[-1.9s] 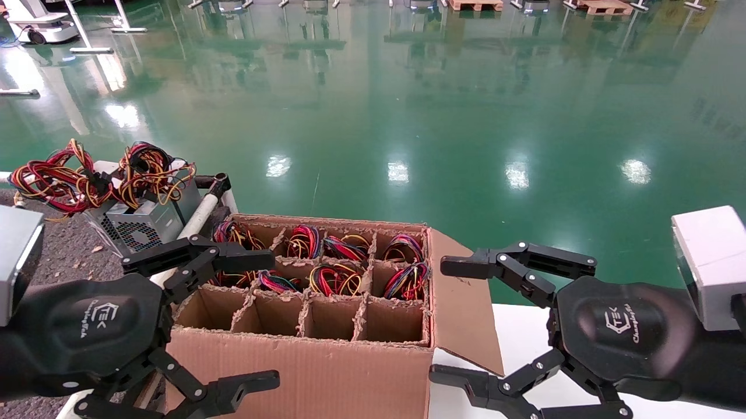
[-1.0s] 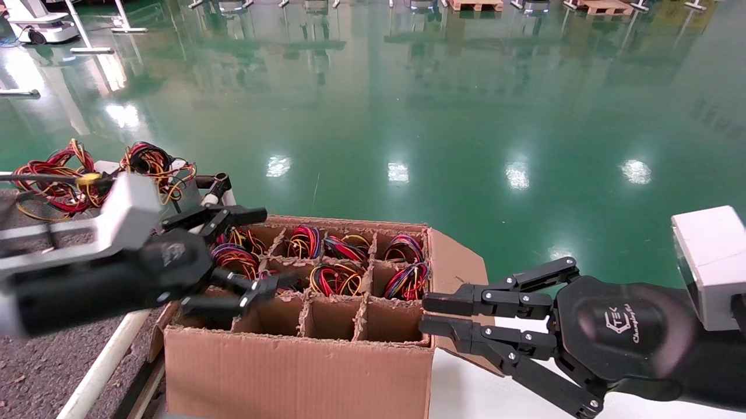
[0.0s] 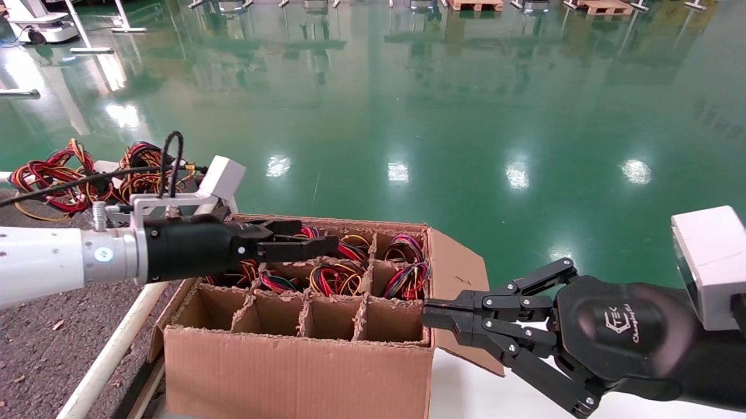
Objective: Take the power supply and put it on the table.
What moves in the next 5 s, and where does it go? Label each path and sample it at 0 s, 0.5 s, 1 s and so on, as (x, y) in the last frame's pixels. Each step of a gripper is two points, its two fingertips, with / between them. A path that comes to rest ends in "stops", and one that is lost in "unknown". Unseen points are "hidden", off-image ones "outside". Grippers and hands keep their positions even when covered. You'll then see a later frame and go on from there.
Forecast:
grey power supply with coloured cables: (338, 310) (338, 310) (338, 310) (338, 310) (338, 310) (338, 310) (340, 302) (338, 256) (303, 180) (244, 95) (122, 49)
robot's left gripper: (333, 260)/(306, 239) (340, 286)/(313, 268) (342, 294)/(316, 279) (343, 291)/(320, 280) (341, 286)/(329, 281) (336, 281)/(333, 280) (334, 249)/(333, 248) (331, 187)/(330, 187) (297, 94)/(295, 94) outside outside
robot's right gripper: (440, 319)/(440, 313) (441, 327)/(442, 306) (446, 348)/(449, 289) (456, 367)/(458, 277) (459, 372)/(461, 274) stops

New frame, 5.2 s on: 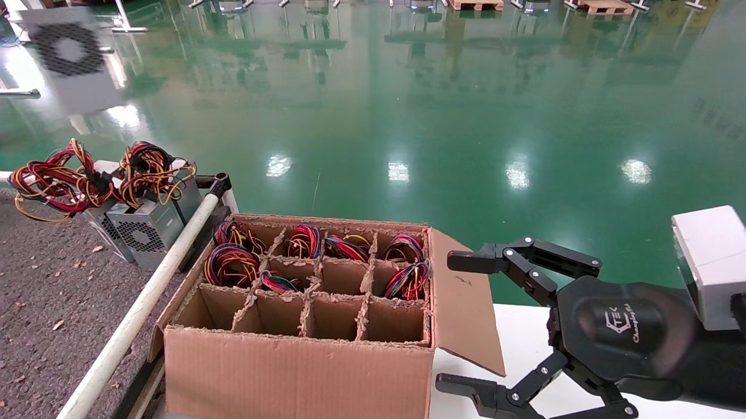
grey power supply with coloured cables: (68, 35) (34, 76) (0, 116) (2, 139) (6, 148) (8, 149) (12, 155) (20, 167) (31, 179) (43, 184) (53, 191)
robot's left gripper: outside outside outside outside outside outside outside outside outside (17, 103)/(14, 102) (26, 117)/(23, 116)

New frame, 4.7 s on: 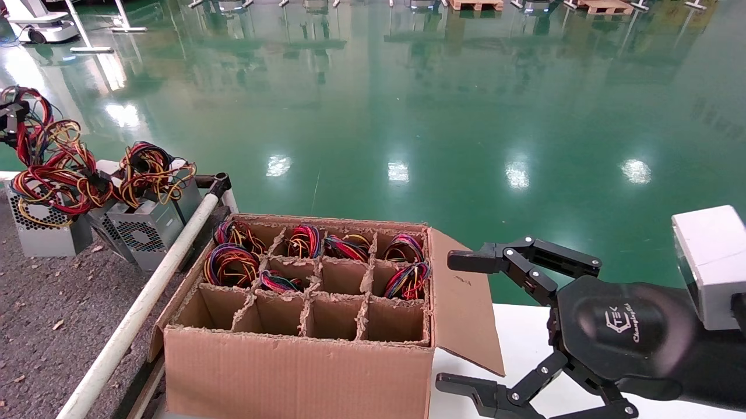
grey power supply with coloured cables: (48, 186) (57, 194) (58, 199) (58, 203) (58, 207) (50, 215) (46, 218) stops
robot's left gripper: (23, 109)/(20, 108) (28, 121)/(25, 120) (35, 129)/(32, 128) (41, 136)/(38, 135) (42, 137)/(37, 136) (49, 140)/(28, 132) (55, 142)/(11, 127) (41, 70)/outside outside outside outside

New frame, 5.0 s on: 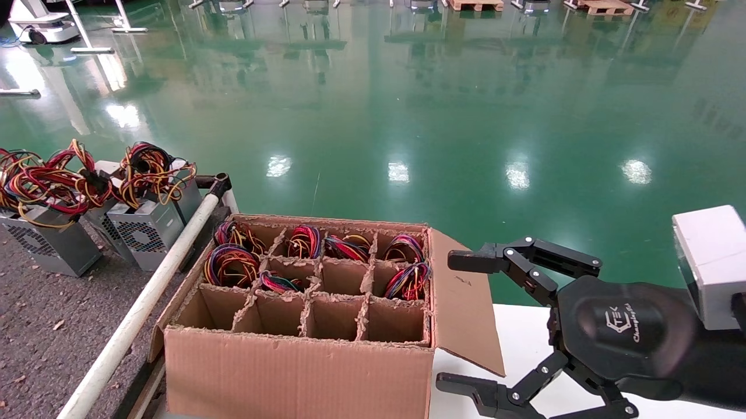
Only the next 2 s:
robot's left gripper: outside (208, 75)/(171, 36) (265, 313)/(256, 229) (265, 414)/(269, 305) (266, 387)/(266, 285)

